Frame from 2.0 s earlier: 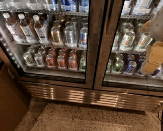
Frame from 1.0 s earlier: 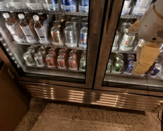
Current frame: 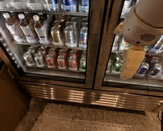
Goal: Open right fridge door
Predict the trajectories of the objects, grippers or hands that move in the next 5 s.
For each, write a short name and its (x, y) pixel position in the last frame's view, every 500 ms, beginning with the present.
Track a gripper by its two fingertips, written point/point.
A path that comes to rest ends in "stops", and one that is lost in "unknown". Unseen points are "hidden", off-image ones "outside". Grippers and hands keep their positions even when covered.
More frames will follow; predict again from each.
gripper: (115, 32)/(122, 78) (116, 32)/(124, 77) (118, 33)/(127, 77) (120, 35)/(129, 78) (123, 37)/(135, 80) (120, 35)/(133, 79) (118, 34)/(134, 79) (116, 33)/(134, 77) (116, 28)/(133, 72) (116, 21)/(131, 63) (118, 17)/(130, 59)

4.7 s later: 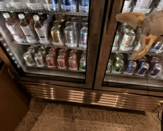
steel-framed glass fridge door: (132, 48) (132, 48) (132, 48) (132, 48) (132, 48) (132, 48) (132, 48) (132, 48) (134, 50) (136, 53) (139, 56)
gripper: (116, 17)/(130, 59) (118, 17)/(130, 59) (119, 19)/(128, 59) (119, 20)/(126, 60) (118, 24)/(125, 62) (119, 28)/(124, 63) (124, 27)/(124, 63) (124, 25)/(125, 62) (125, 23)/(124, 60) (126, 21)/(123, 57) (128, 19)/(123, 54)

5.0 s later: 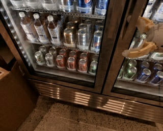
steel-framed glass fridge door: (139, 56) (139, 56) (139, 56) (139, 56) (139, 56) (139, 54) (140, 53) (139, 53) (138, 52) (137, 51) (137, 50)
gripper: (128, 19)/(123, 54) (127, 20)/(121, 42) (125, 25)/(121, 38) (123, 33)/(121, 38) (122, 36)/(121, 38) (124, 35)/(122, 36) (124, 35)/(123, 36) (125, 33)/(124, 39) (126, 27)/(125, 48) (127, 22)/(126, 57) (130, 19)/(129, 59)

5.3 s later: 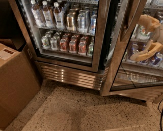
gripper: (133, 19)/(130, 58) (152, 17)/(144, 55) (162, 16)/(152, 54) (159, 15)/(148, 54) (154, 9)/(139, 52) (149, 2)/(132, 51) (148, 0)/(131, 51) (148, 1)/(130, 53) (147, 6)/(129, 57) (144, 12)/(127, 60) (140, 21)/(128, 53)

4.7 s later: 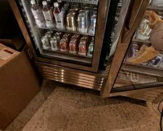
steel-framed glass fridge door: (137, 51) (138, 51) (139, 52) (139, 52) (139, 52) (139, 52) (140, 53) (141, 55) stops
gripper: (143, 14)/(126, 60) (138, 24)/(129, 49) (136, 32)/(132, 39) (136, 32)/(132, 39) (136, 32)/(133, 39) (137, 32)/(133, 40) (141, 35)/(139, 41) (147, 38)/(146, 42) (154, 41)/(153, 44) (152, 43)/(152, 46) (150, 45)/(150, 48)

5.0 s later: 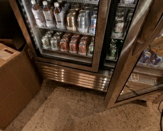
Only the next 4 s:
steel-framed glass fridge door: (142, 56) (143, 59) (144, 65) (144, 69) (149, 90) (156, 109) (161, 109) hidden hidden
gripper: (150, 45)/(150, 48) (144, 63)/(144, 66) (140, 77)/(140, 80) (141, 79)/(141, 81) (141, 79)/(141, 82) (141, 79)/(141, 82) (141, 79)/(141, 82) (141, 77)/(140, 84) (141, 70)/(140, 90)

